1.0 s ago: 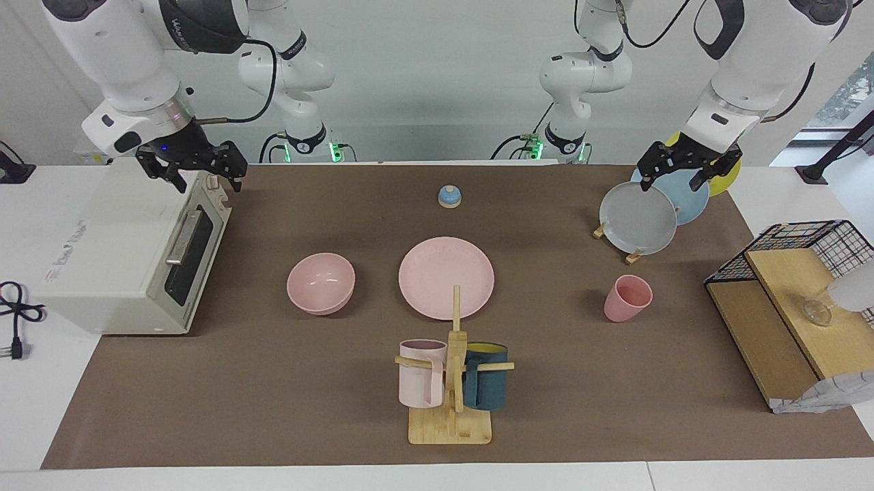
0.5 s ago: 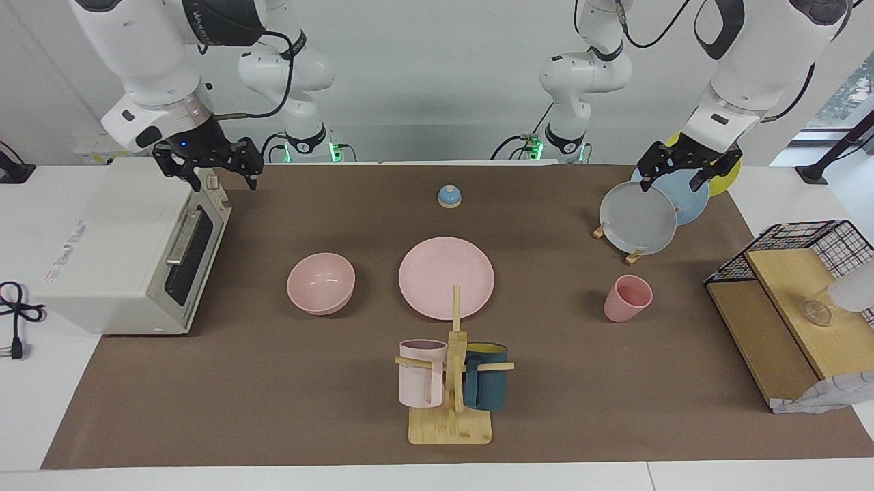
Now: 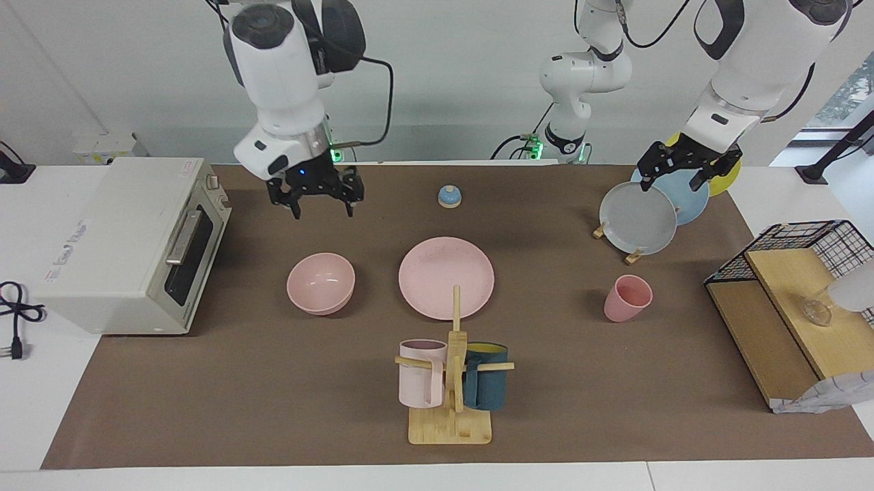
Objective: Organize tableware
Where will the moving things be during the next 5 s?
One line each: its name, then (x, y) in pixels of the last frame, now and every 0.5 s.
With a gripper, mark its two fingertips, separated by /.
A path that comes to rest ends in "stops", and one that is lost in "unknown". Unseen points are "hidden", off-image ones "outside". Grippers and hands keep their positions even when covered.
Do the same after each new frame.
pink bowl: (321, 284) (321, 284) (322, 281) (328, 269) (424, 247) (452, 247) (449, 255) stops
pink handleless cup: (628, 297) (628, 297) (628, 297) (628, 297) (628, 297) (628, 297) (628, 297) (628, 297) (628, 296) (635, 283) (537, 241)
robot's left gripper: (647, 188)/(693, 187) (647, 188)/(693, 187) (647, 188)/(693, 187) (646, 188)/(692, 187) (643, 198)/(689, 197) (629, 274)/(669, 270) (605, 299)/(643, 296) (592, 299)/(628, 295) (603, 300)/(614, 299) (623, 296)/(625, 295) (523, 238)/(525, 237)
robot's right gripper: (294, 211)/(343, 209) (340, 268)/(379, 265) (346, 274)/(364, 273) (363, 263)/(365, 263) (471, 237)/(473, 238) (480, 258)/(482, 258) (477, 261)/(478, 261) (466, 261)/(484, 262) (358, 242)/(405, 241) (250, 207)/(300, 202) (230, 209)/(277, 207)

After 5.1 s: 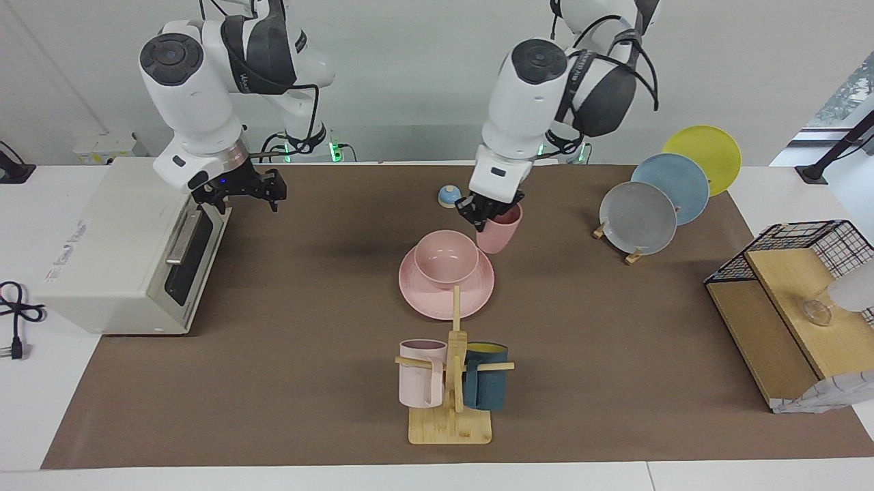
pink handleless cup: (498, 228) (452, 244) (448, 249) stops
robot's left gripper: (483, 232)/(485, 231) (429, 249)/(431, 248) (431, 258)/(433, 257) (431, 263)/(434, 261) (441, 261)/(473, 248) (573, 214)/(614, 204) (624, 198)/(667, 192) (630, 193)/(673, 188) (630, 174)/(673, 169) (638, 180)/(681, 177) (640, 180)/(684, 177)
robot's right gripper: (226, 210)/(273, 208) (218, 208)/(266, 207) (205, 208)/(253, 208) (206, 208)/(254, 207) (193, 199)/(241, 199) stops

